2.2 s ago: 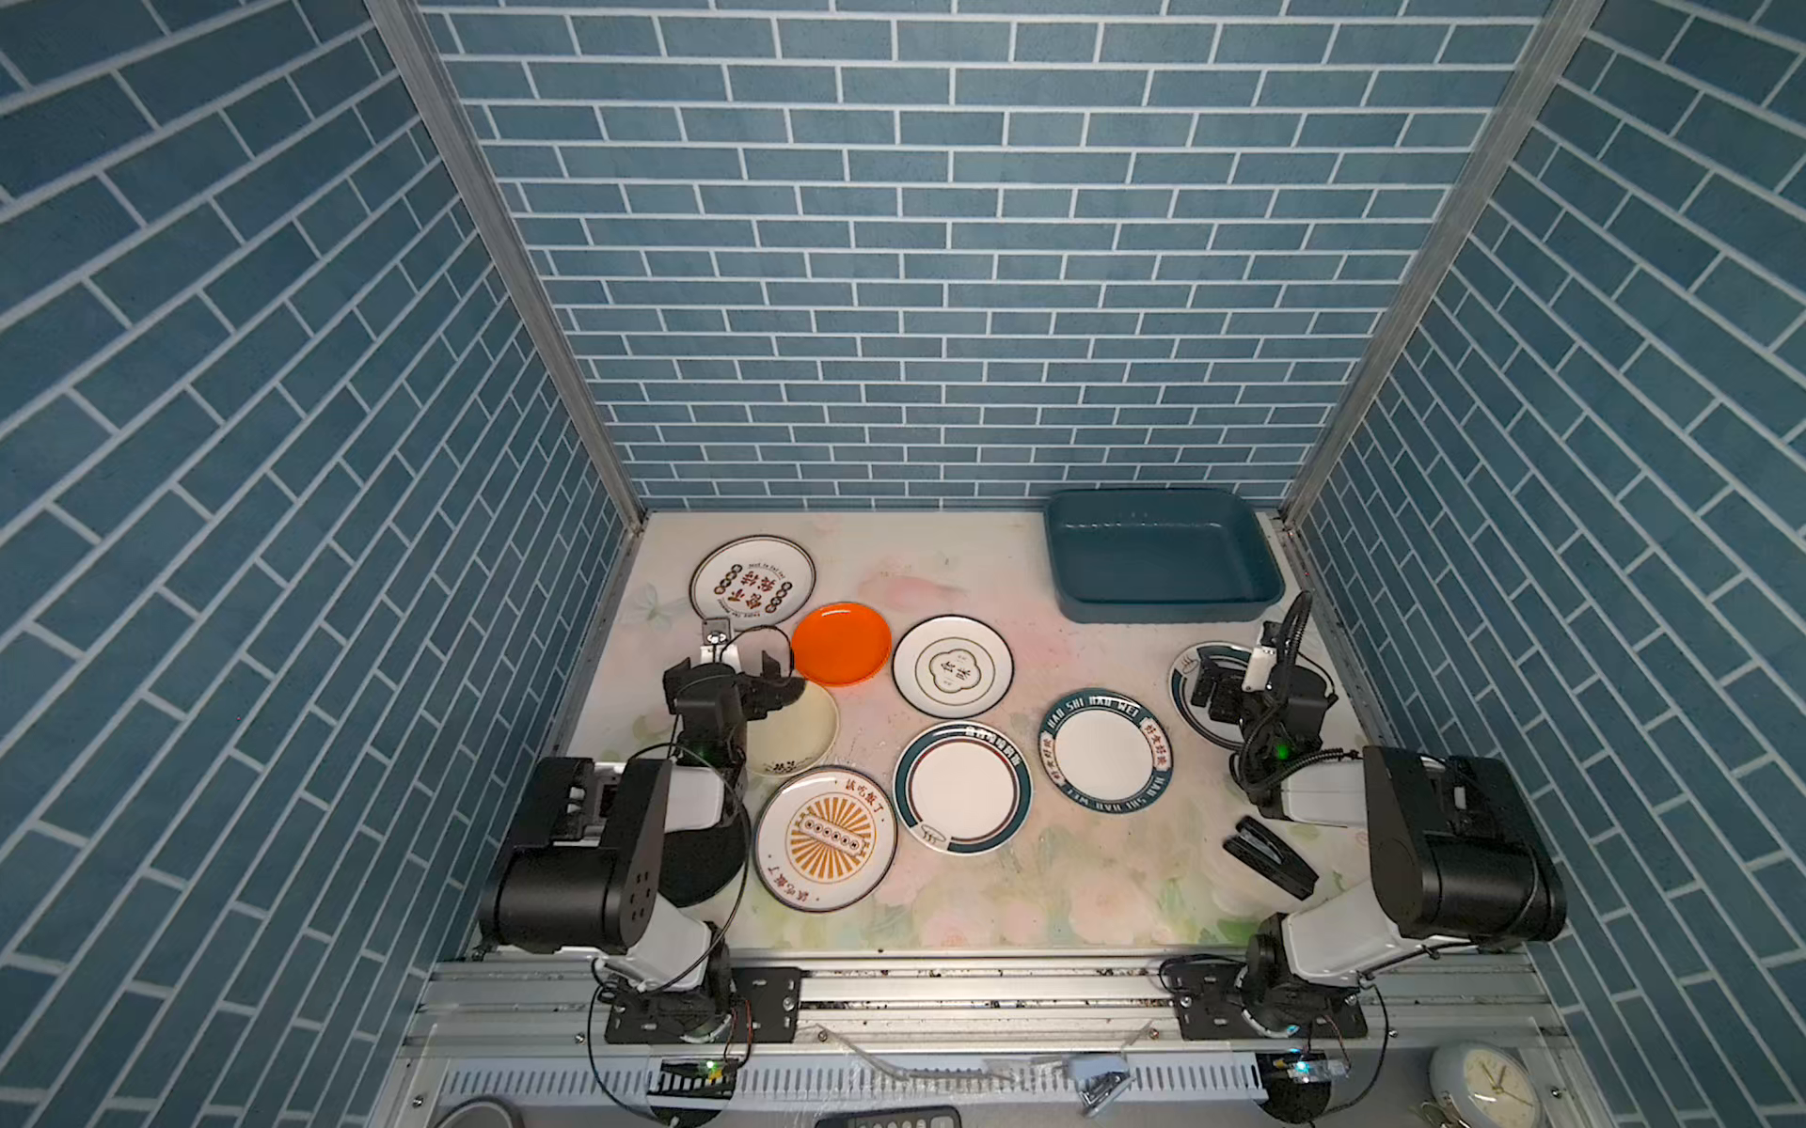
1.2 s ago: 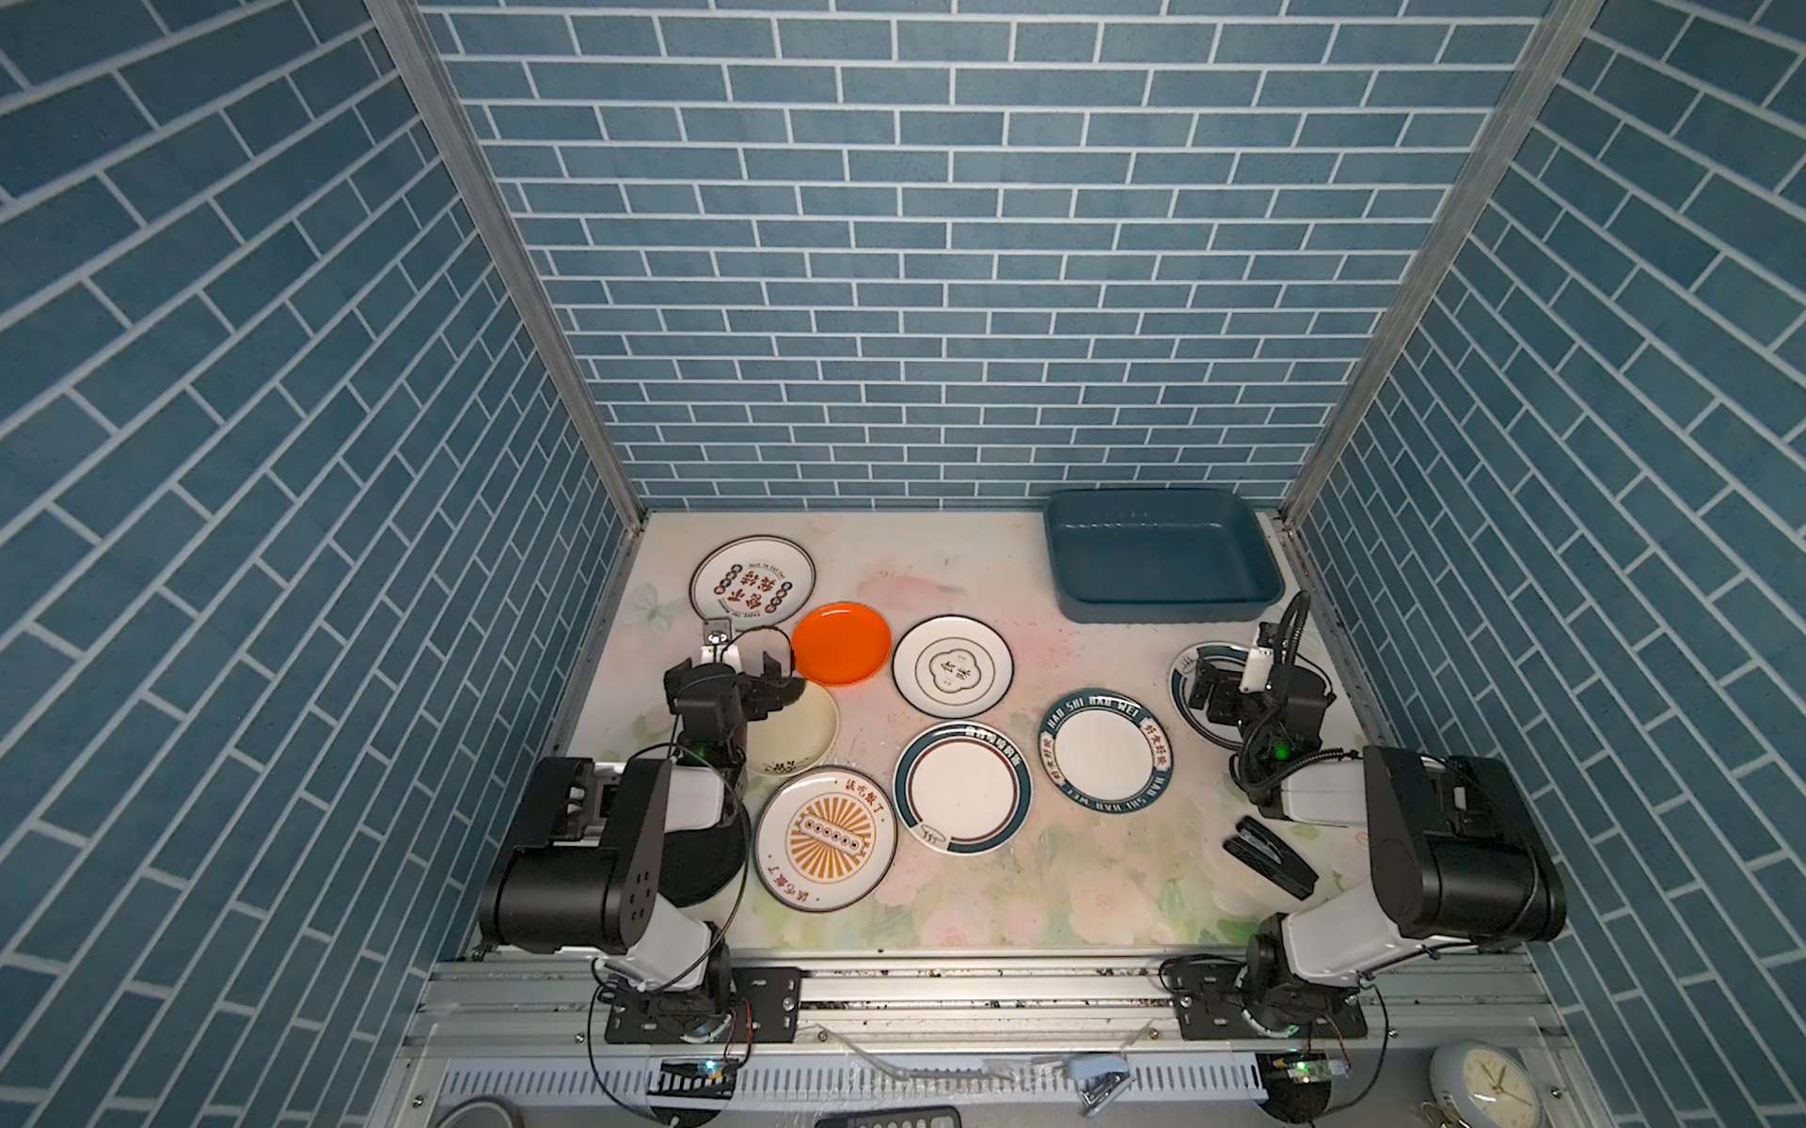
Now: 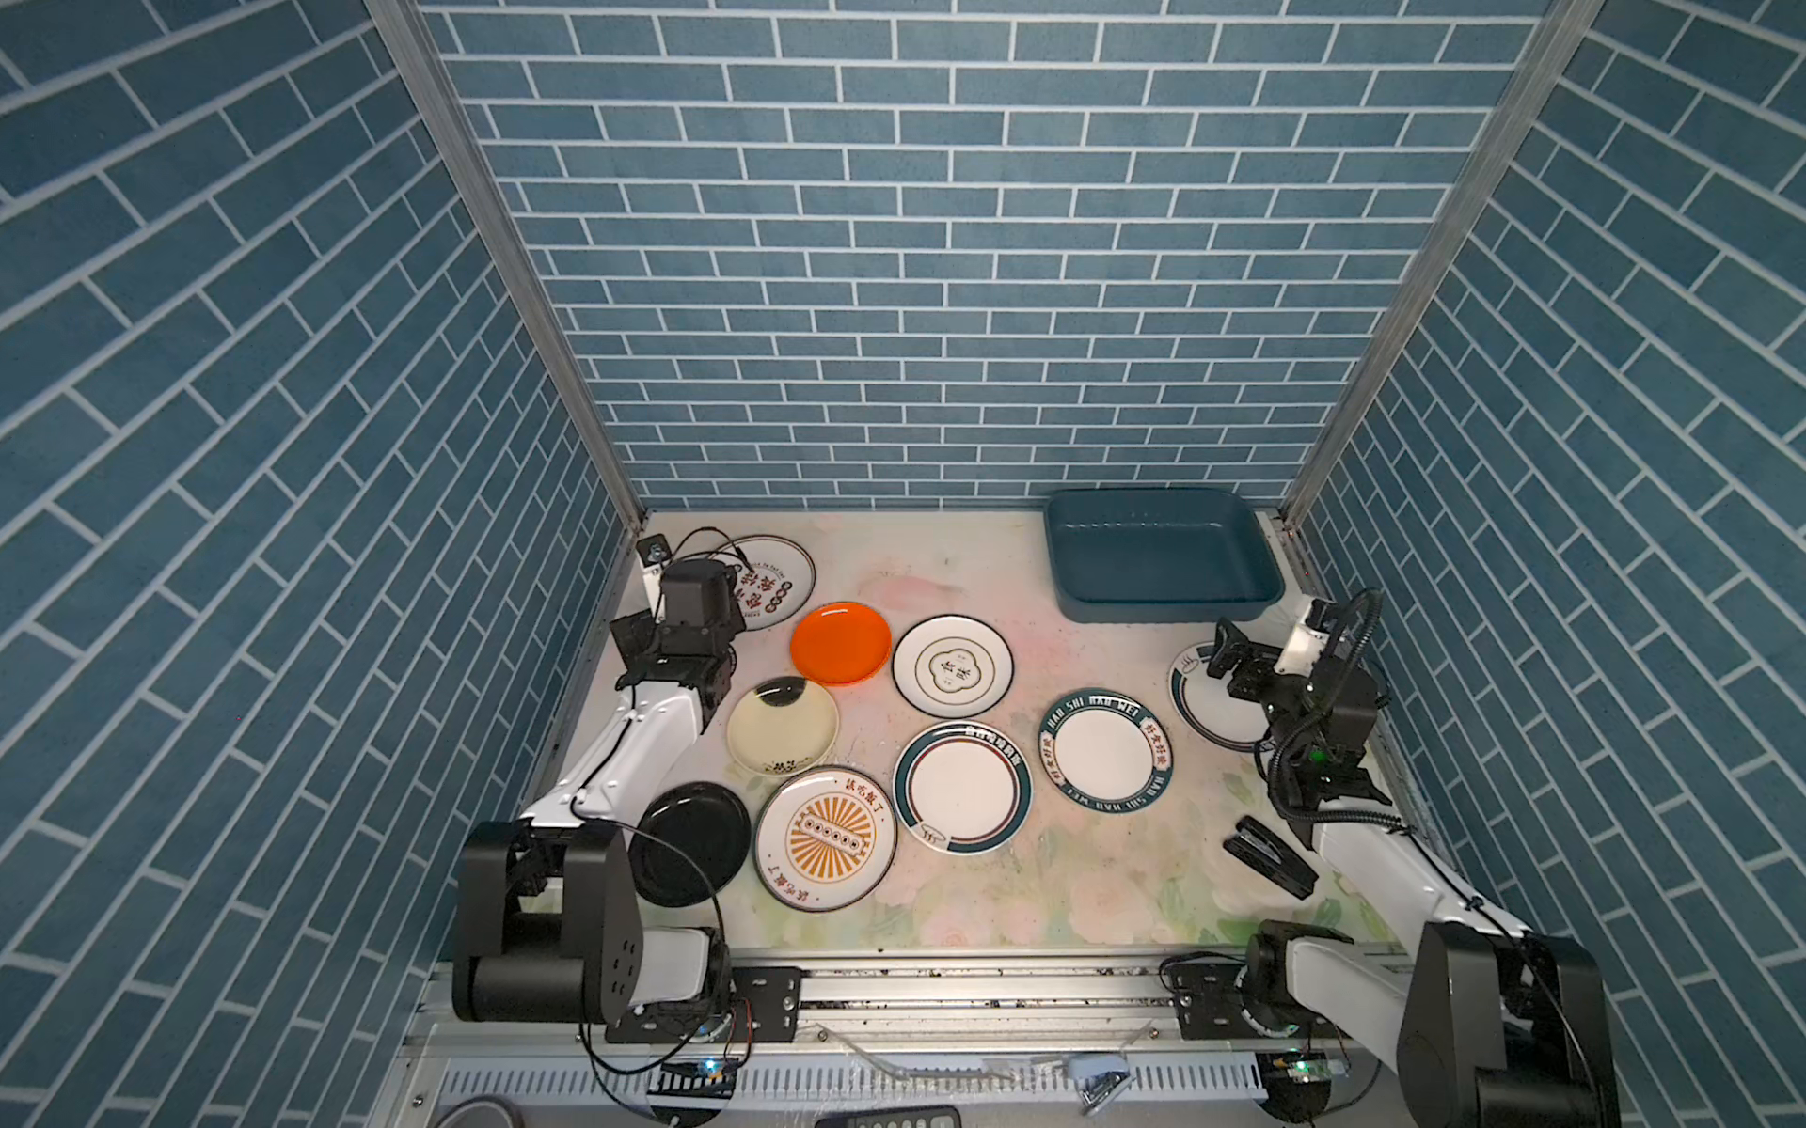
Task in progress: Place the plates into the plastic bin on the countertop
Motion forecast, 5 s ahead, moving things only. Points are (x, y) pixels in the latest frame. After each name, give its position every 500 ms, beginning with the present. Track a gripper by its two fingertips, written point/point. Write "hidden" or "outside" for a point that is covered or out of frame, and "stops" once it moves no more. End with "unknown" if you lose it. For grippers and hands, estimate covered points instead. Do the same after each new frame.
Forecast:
white plate with red characters: (751, 581) (751, 581) (751, 581) (751, 581) (756, 579) (767, 577) (779, 575) (885, 624) (939, 667) (976, 694) (993, 699)
robot's left gripper: (630, 622)/(704, 595) (650, 620)/(712, 583) (680, 615)/(719, 580) (701, 633)/(723, 608) (705, 616)/(718, 599) (711, 590)/(712, 587) (726, 599)/(727, 596) (829, 631)/(832, 629) (884, 699)/(887, 698) (913, 700)/(916, 698) (921, 708)/(938, 696)
robot's right gripper: (1223, 620)/(1289, 635) (1200, 624)/(1249, 646) (1179, 658)/(1219, 677) (1167, 693)/(1203, 712) (1165, 700)/(1201, 720) (1166, 710)/(1201, 733) (1160, 724)/(1193, 751) (1124, 711)/(1152, 733) (1047, 704)/(1071, 720) (1030, 692)/(1051, 706) (1042, 686)/(1043, 687)

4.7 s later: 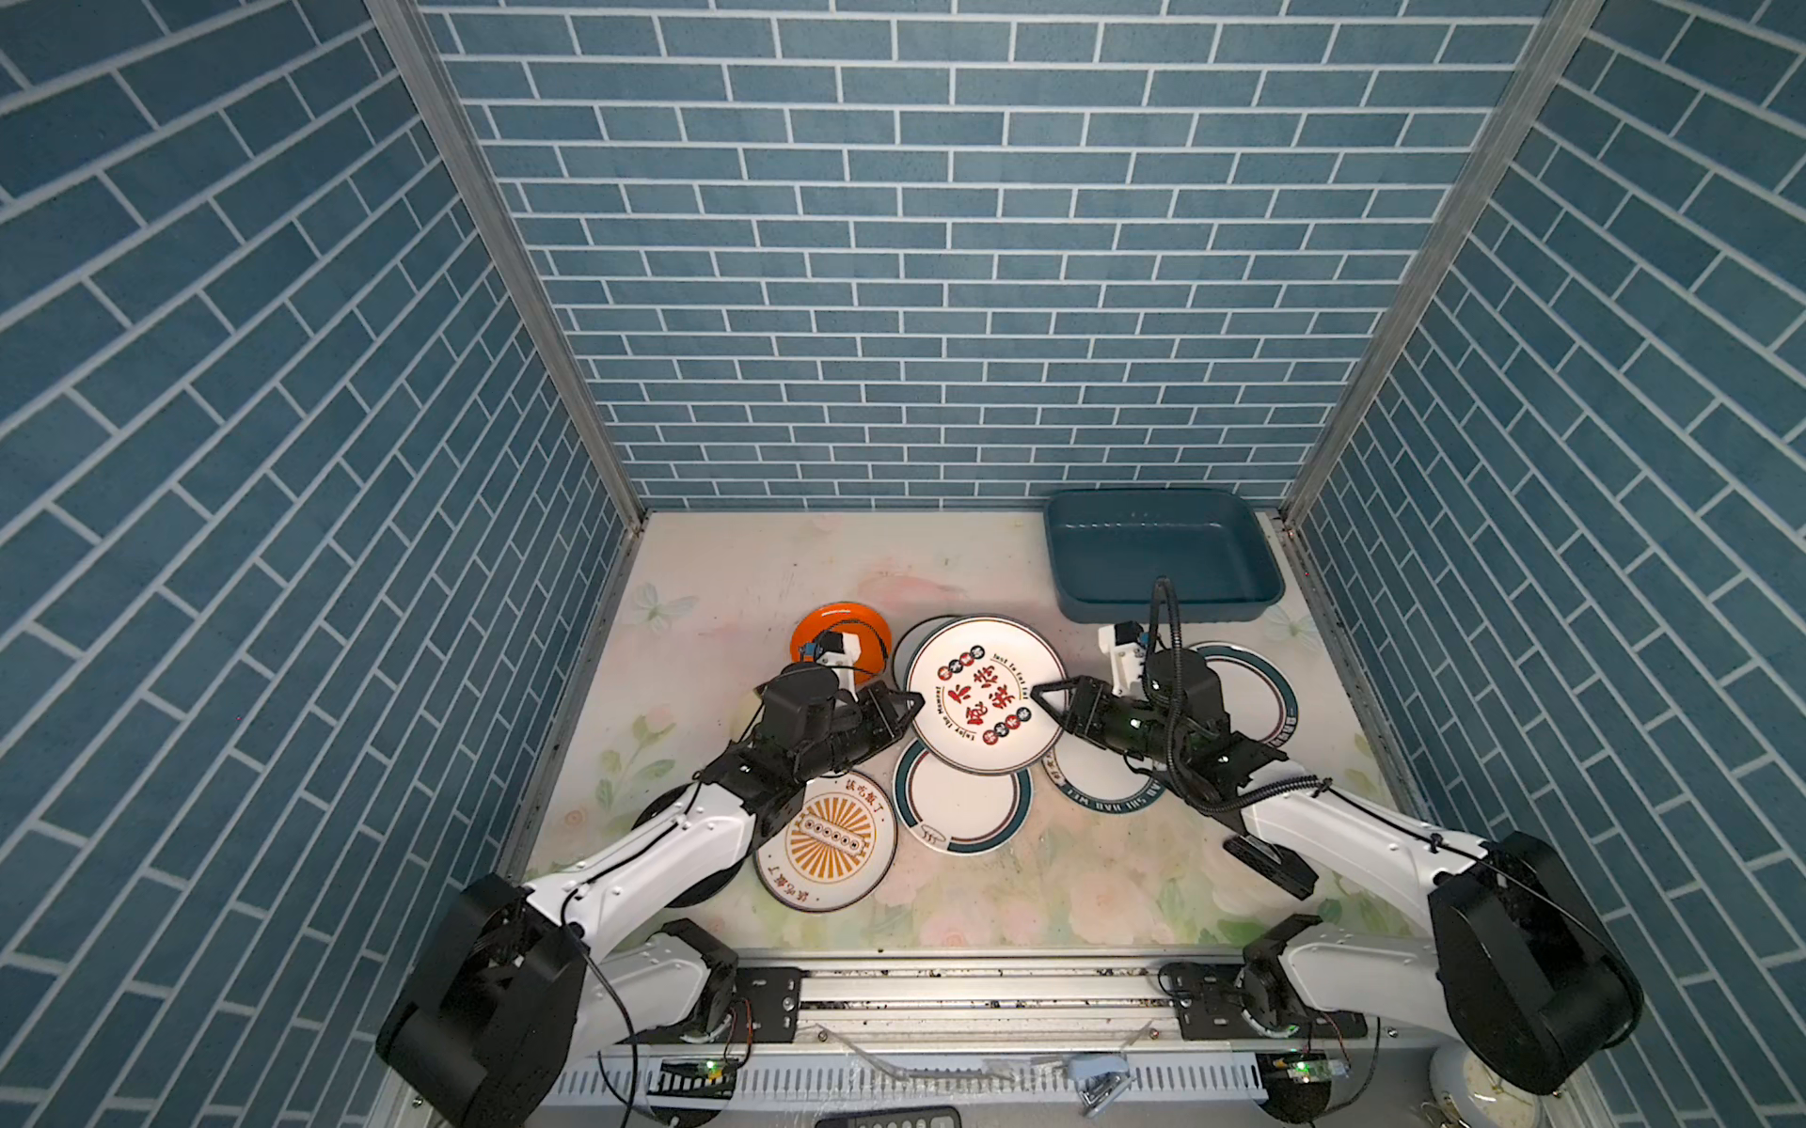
white plate with red characters: (985, 694) (999, 702) (1070, 643) (1137, 553) (1126, 536) (1119, 545) (1118, 558) stops
robot's left gripper: (920, 701)/(923, 699) (916, 714)/(956, 689) (900, 711)/(944, 692) (854, 707)/(908, 688) (838, 689)/(898, 667) (829, 688)/(888, 664) (823, 693)/(885, 669) (822, 694)/(886, 670) (833, 724)/(896, 702) (866, 756)/(924, 736) (882, 758)/(939, 745)
robot's right gripper: (1033, 690)/(1047, 699) (1052, 691)/(1053, 692) (1124, 643)/(1126, 644) (1190, 553)/(1192, 555) (1173, 523)/(1175, 524) (1162, 524)/(1164, 525) (1155, 539)/(1166, 548) (1145, 511)/(1190, 541) (1170, 533)/(1212, 566) (1156, 664)/(1187, 695) (1153, 680)/(1182, 710)

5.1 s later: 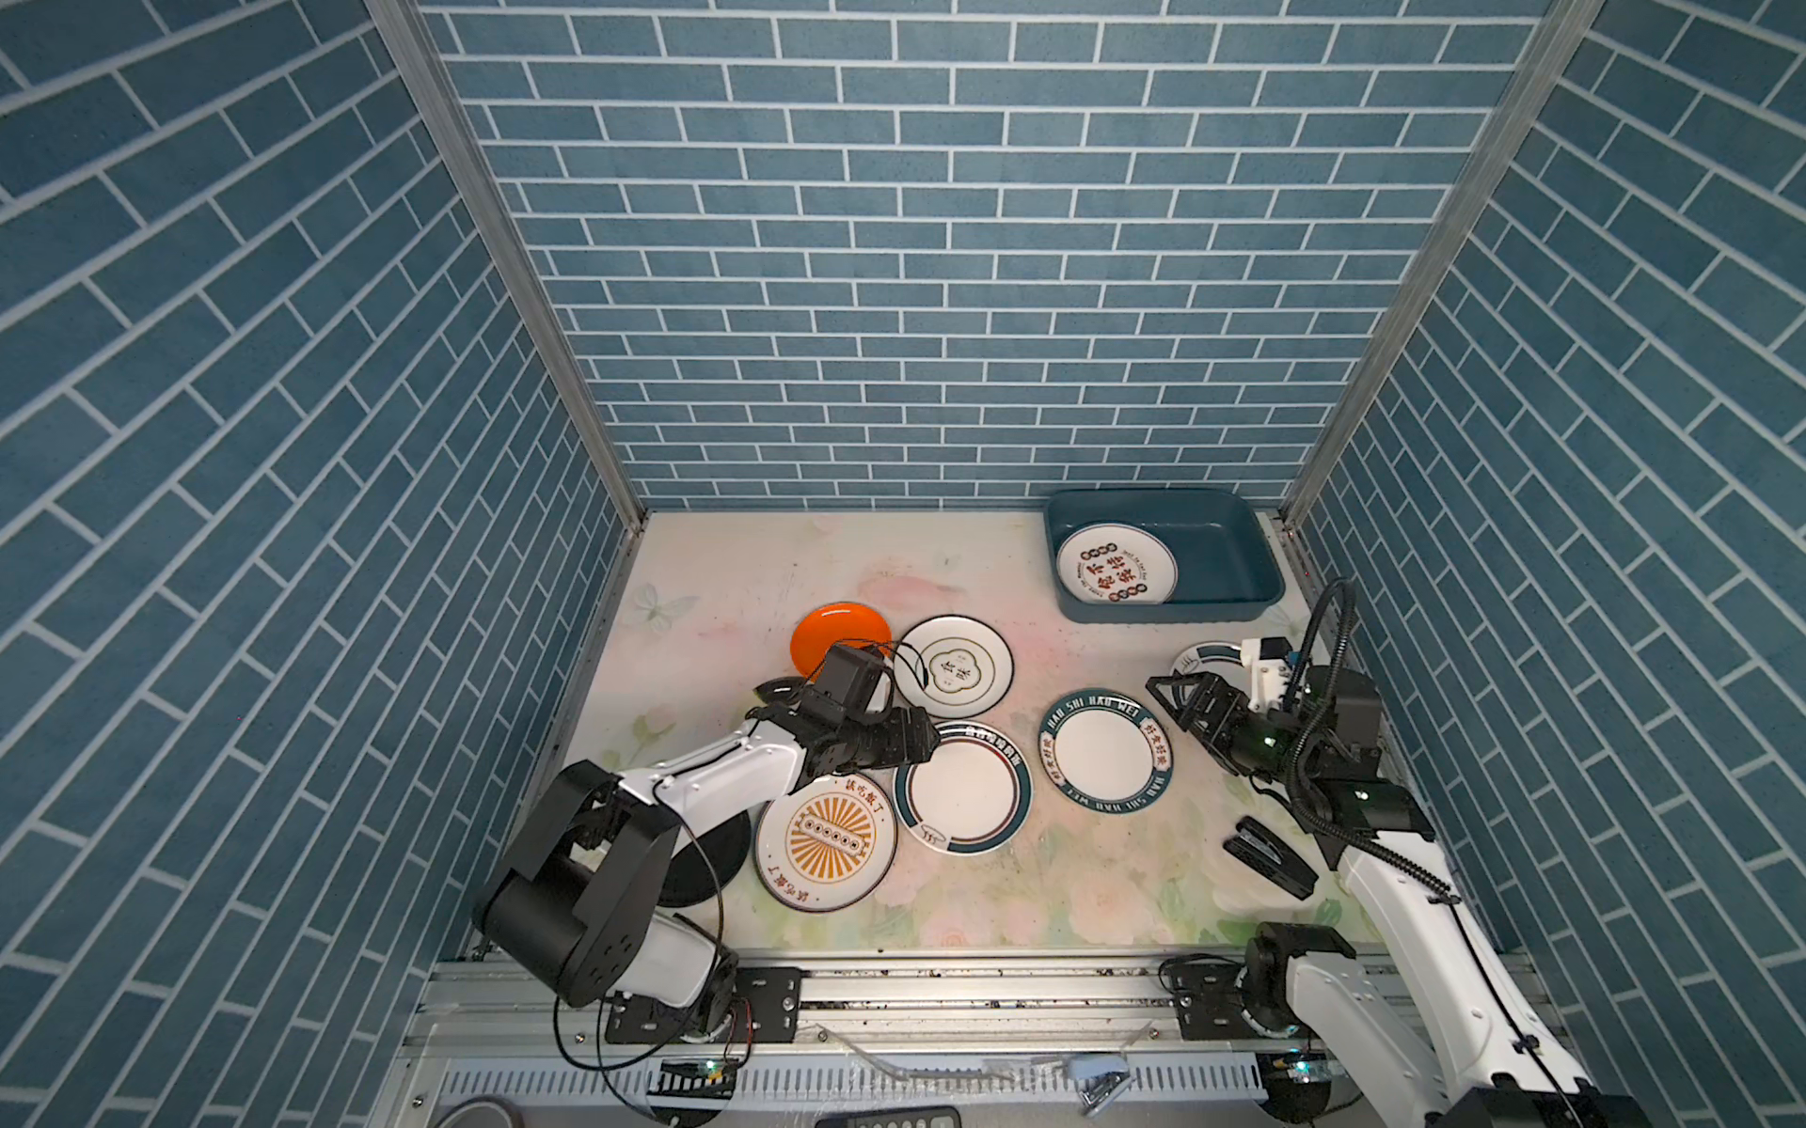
plate with green and red rings: (962, 787) (962, 787) (964, 786) (986, 767) (988, 761) (976, 749) (975, 717) (986, 693) (1007, 679) (1027, 665) (1030, 668)
robot's left gripper: (887, 748)/(939, 739) (894, 753)/(935, 746) (909, 749)/(930, 746) (919, 748)/(930, 747) (931, 737)/(934, 737) (925, 719)/(927, 719) (915, 688)/(918, 688) (924, 665)/(928, 665) (950, 656)/(953, 655) (963, 642)/(966, 641) (944, 651)/(976, 635)
robot's right gripper: (1153, 682)/(1182, 713) (1158, 682)/(1189, 714) (1159, 686)/(1192, 722) (1160, 689)/(1192, 728) (1161, 690)/(1192, 729) (1161, 690)/(1192, 730) (1150, 678)/(1177, 717) (1121, 645)/(1147, 679) (1076, 640)/(1100, 673) (1073, 647)/(1084, 665) (1075, 657)/(1076, 658)

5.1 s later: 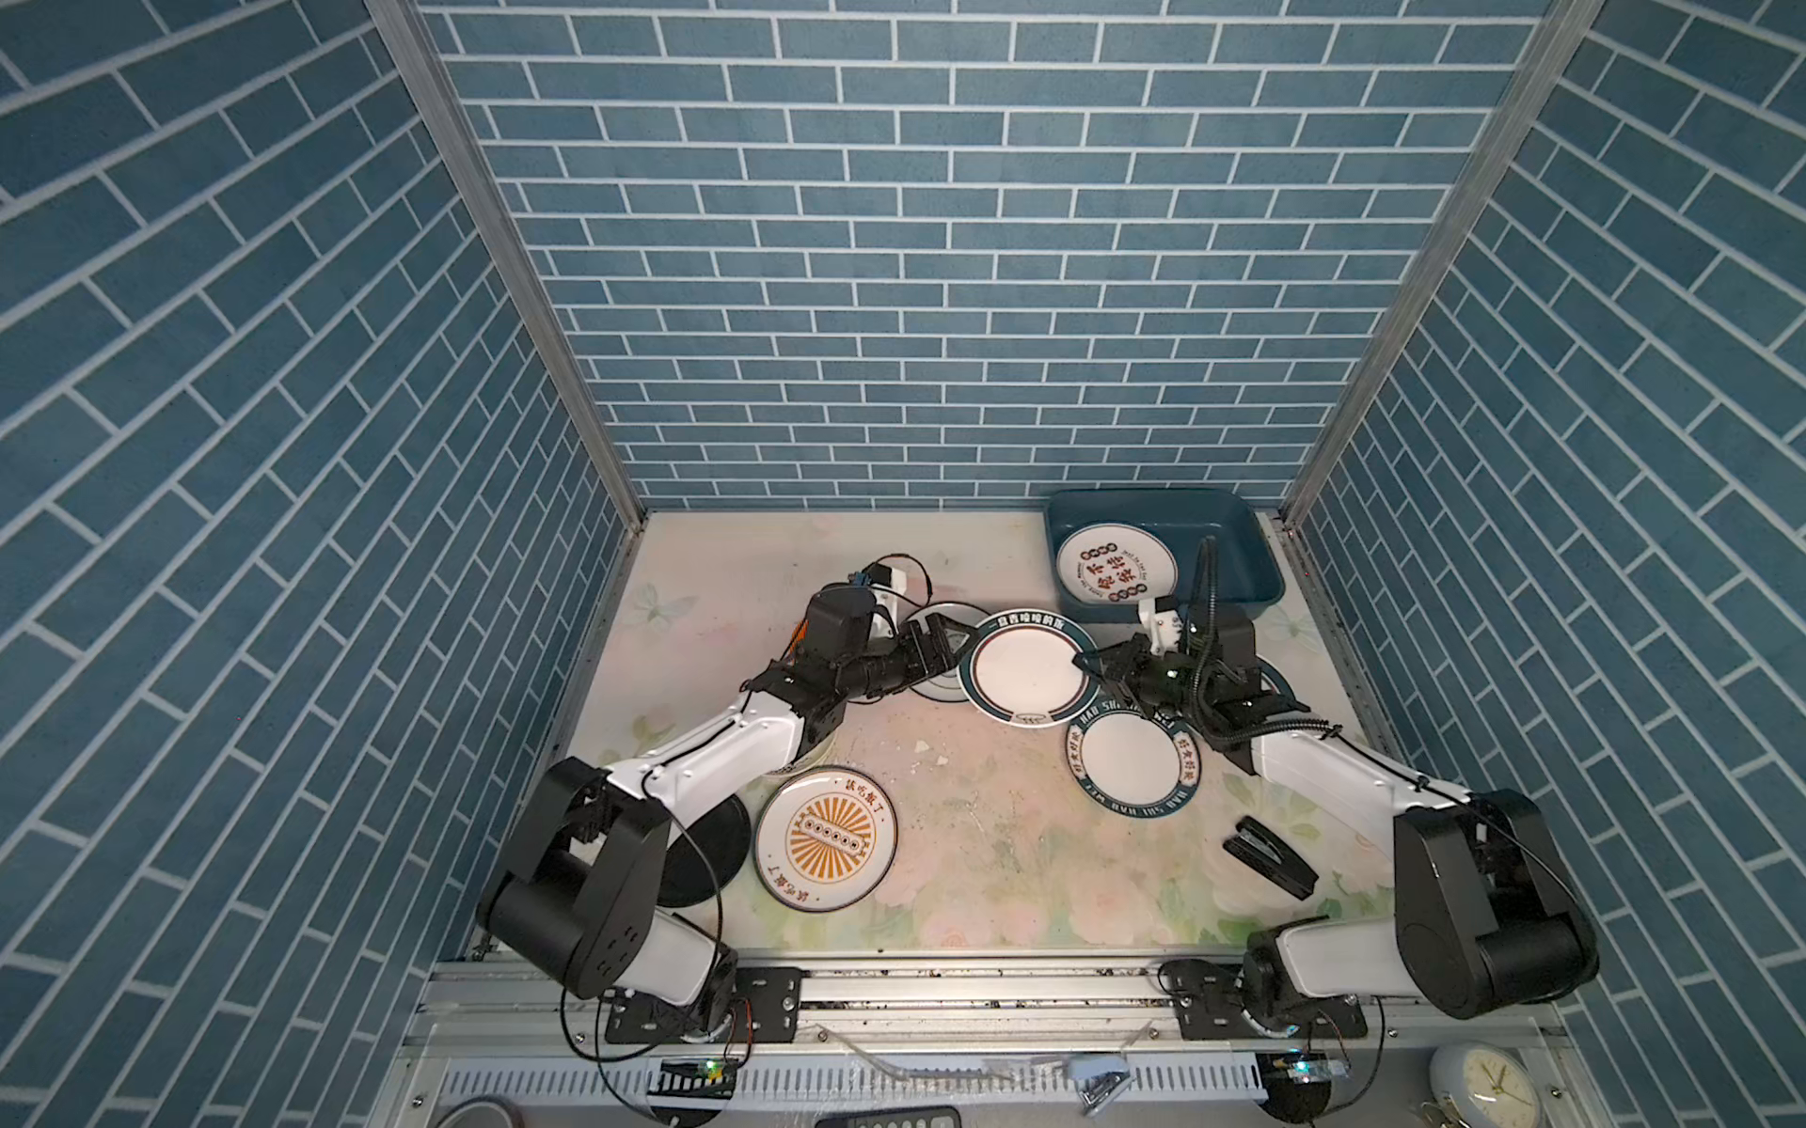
plate with green and red rings: (1030, 668) (1027, 666) (1086, 615) (1143, 576) (1144, 562) (1134, 572) (1124, 572) stops
robot's left gripper: (939, 652)/(977, 633) (906, 646)/(953, 631) (875, 653)/(929, 643) (856, 669)/(914, 663) (859, 679)/(917, 673) (861, 678)/(918, 670) stops
robot's right gripper: (1075, 658)/(1076, 659) (1078, 652)/(1079, 653) (1142, 605)/(1143, 606) (1192, 570)/(1193, 571) (1190, 543)/(1192, 545) (1170, 560)/(1172, 562) (1154, 561)/(1162, 571) (1139, 535)/(1161, 565) (1129, 536)/(1171, 572) (1138, 532)/(1186, 563) (1173, 544)/(1224, 580)

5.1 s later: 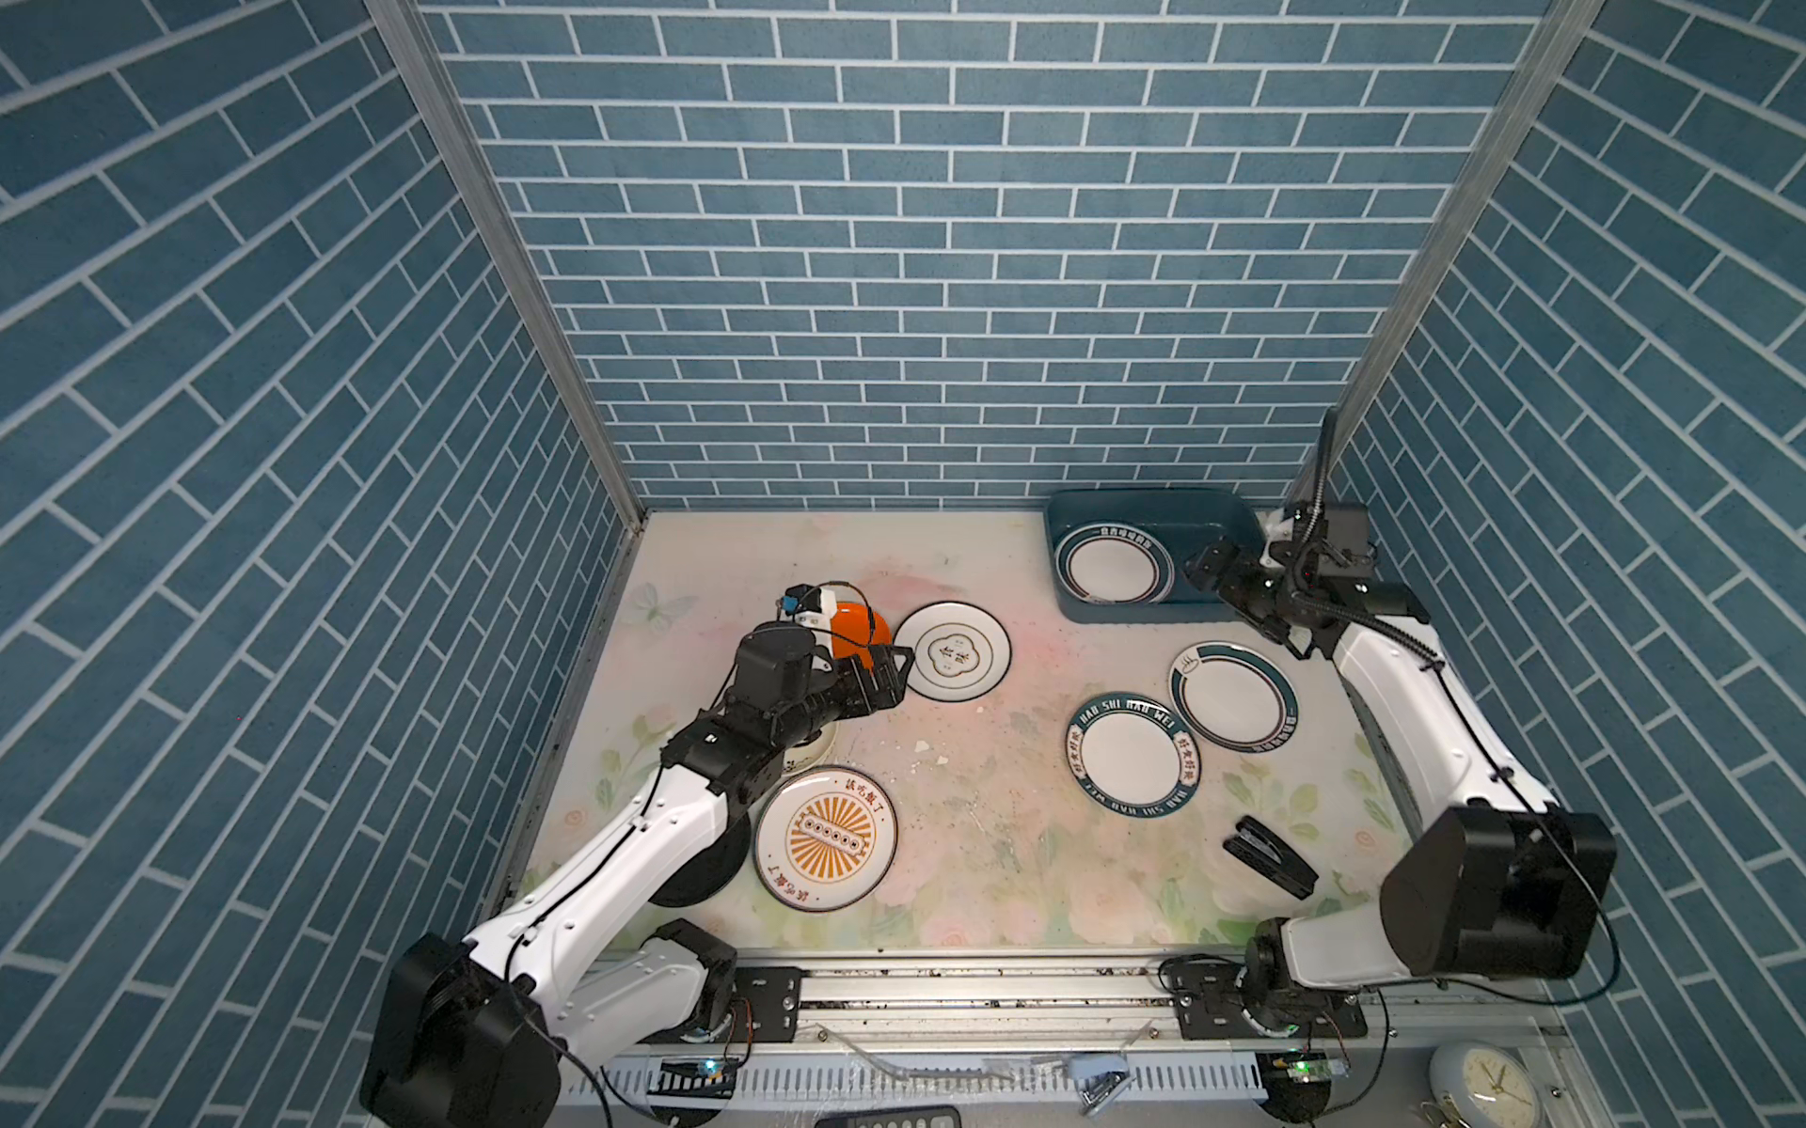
robot's left gripper: (853, 666)/(912, 654) (845, 667)/(904, 652) (870, 682)/(923, 666) (864, 708)/(913, 694) (868, 711)/(916, 696) (868, 712)/(917, 695) (864, 711)/(914, 691) (867, 707)/(917, 687) stops
robot's right gripper: (1187, 561)/(1236, 599) (1234, 668)/(1274, 715) (1203, 730)/(1232, 776) (1223, 732)/(1245, 773) (1248, 733)/(1266, 771) (1262, 728)/(1271, 755) (1263, 714)/(1268, 728) (1260, 708)/(1261, 711) (1263, 710)/(1264, 712) (1272, 726)/(1272, 728) (1268, 726)/(1269, 728)

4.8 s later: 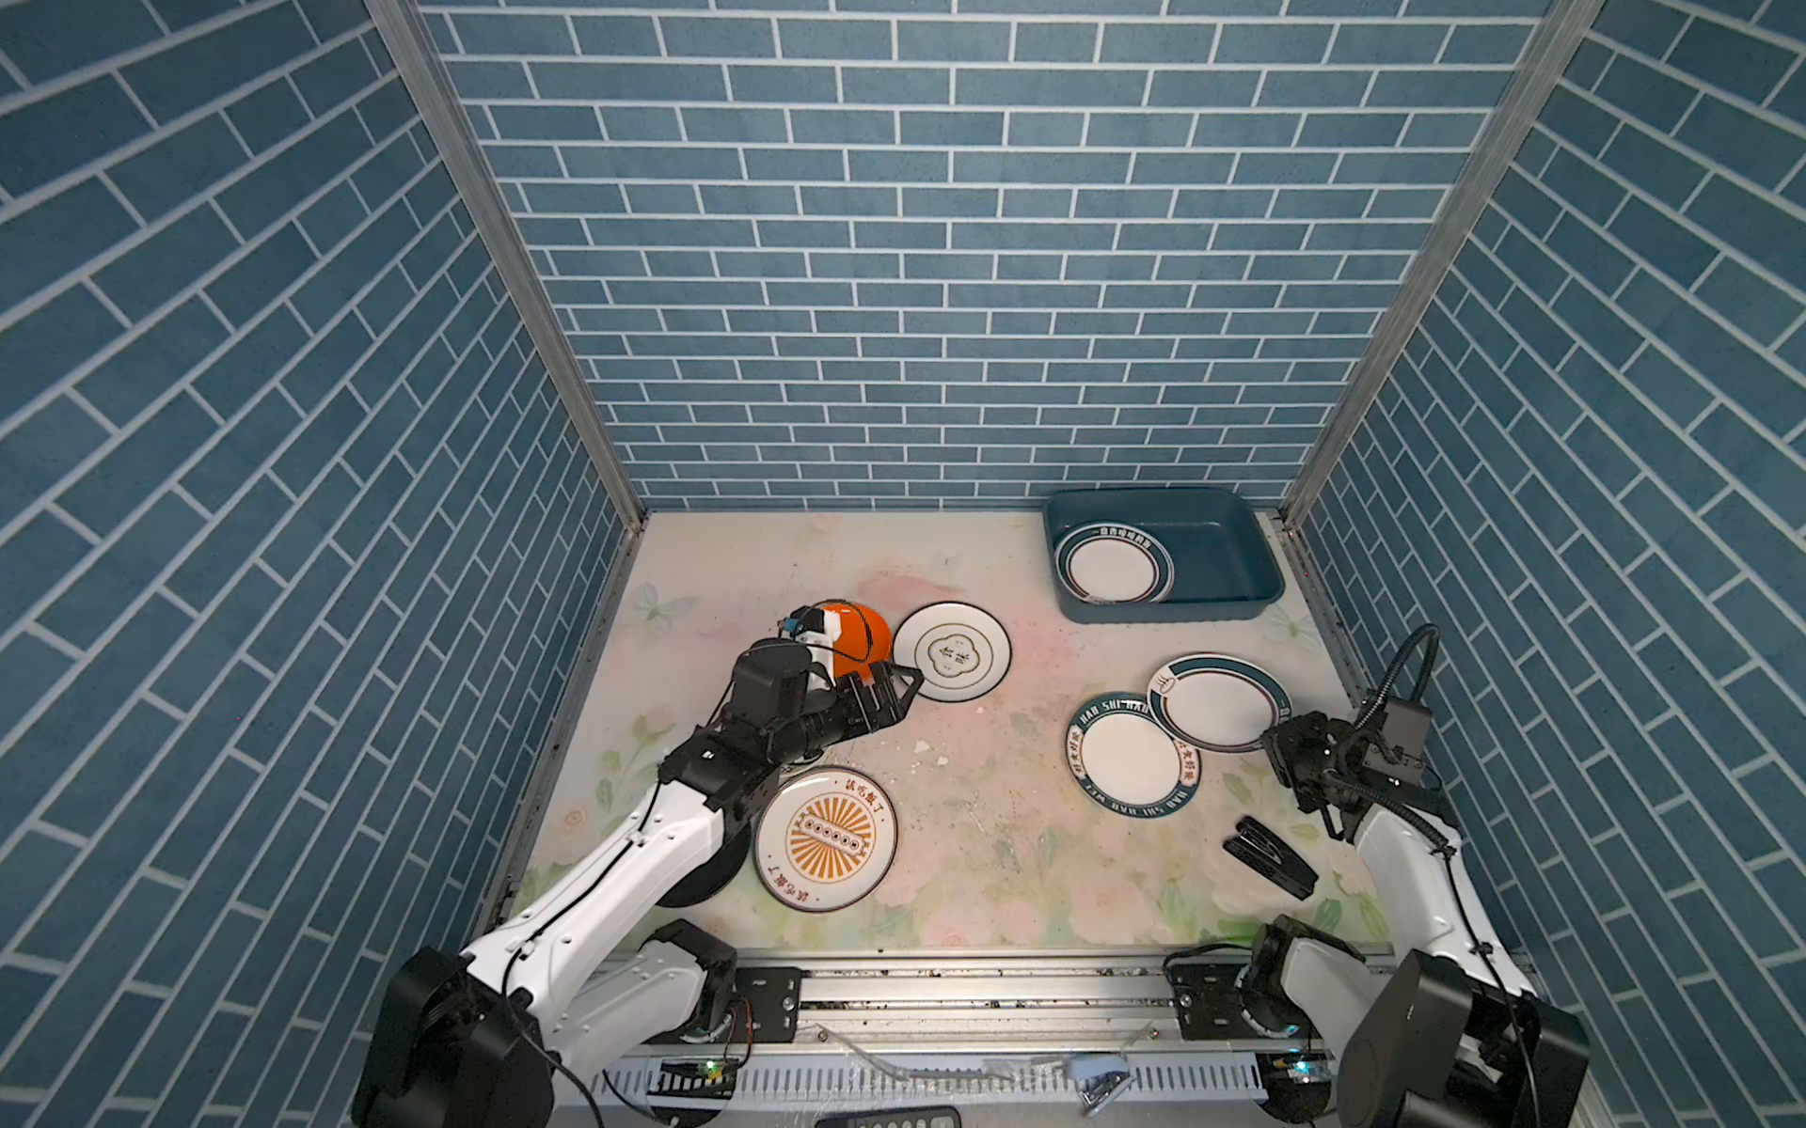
plate with green and red rings: (1219, 702) (1213, 688) (1215, 667) (1204, 632) (1175, 577) (1147, 538) (1123, 570) stops
robot's left gripper: (869, 694)/(921, 676) (872, 695)/(922, 675) (878, 691)/(928, 671) (881, 693)/(931, 671) (885, 684)/(936, 662) (882, 672)/(935, 652) (877, 671)/(928, 649) (879, 673)/(929, 650) (868, 677)/(920, 656) (841, 704)/(896, 681) (832, 721)/(889, 700)
robot's right gripper: (1267, 732)/(1268, 734) (1263, 722)/(1264, 724) (1270, 699)/(1271, 701) (1271, 663)/(1271, 666) (1222, 603)/(1223, 605) (1195, 549)/(1196, 551) (1165, 569)/(1170, 577) (1146, 542)/(1174, 575) (1180, 555)/(1212, 588) (1190, 666)/(1224, 699) (1183, 735)/(1217, 769)

